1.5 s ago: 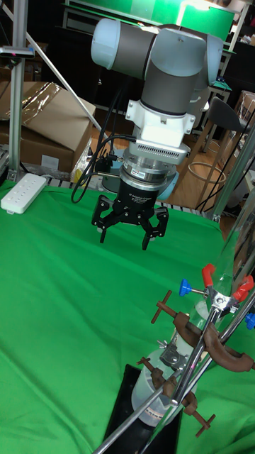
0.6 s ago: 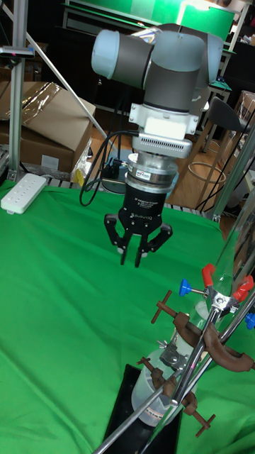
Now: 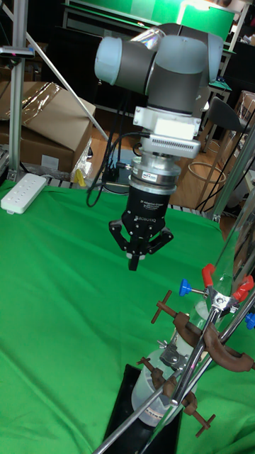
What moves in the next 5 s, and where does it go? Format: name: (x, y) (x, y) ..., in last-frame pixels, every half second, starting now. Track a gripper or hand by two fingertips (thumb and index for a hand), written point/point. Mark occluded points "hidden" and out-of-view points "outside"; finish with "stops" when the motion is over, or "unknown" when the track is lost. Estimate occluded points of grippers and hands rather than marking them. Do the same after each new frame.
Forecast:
black two-finger gripper: (131, 270)/(134, 270) (136, 285)/(140, 285) (141, 300)/(145, 300) (148, 312)/(152, 312) (156, 319)/(161, 320) (162, 327)/(167, 327) (157, 336)/(162, 336) (158, 342)/(163, 341) (161, 346)/(167, 345) (164, 349)/(169, 348) (165, 352)/(170, 351)

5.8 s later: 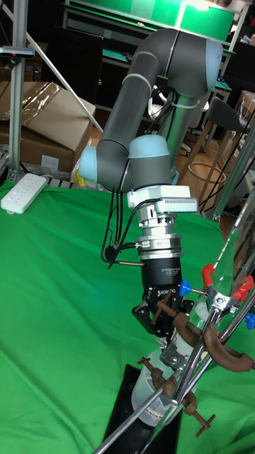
black two-finger gripper: (166, 357)/(171, 356) (163, 358)/(168, 358) (163, 359)/(168, 359) (166, 361)/(171, 360) (167, 363)/(172, 362) (165, 364)/(170, 363) (163, 365)/(169, 364) (163, 365)/(168, 365) (162, 365)/(167, 365) stops
human hand: outside outside outside (245, 188)/(253, 186) (245, 201)/(253, 196) (241, 206)/(252, 200) (238, 211)/(251, 205) stops

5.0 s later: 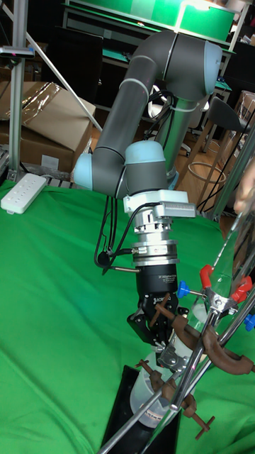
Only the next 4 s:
black two-finger gripper: (160, 366)/(165, 365) (159, 368)/(164, 368) (157, 367)/(162, 366) (155, 360)/(161, 359) (152, 348)/(157, 348) (149, 336)/(154, 336) (131, 314)/(135, 314) (113, 277)/(117, 278) (103, 255)/(106, 256)

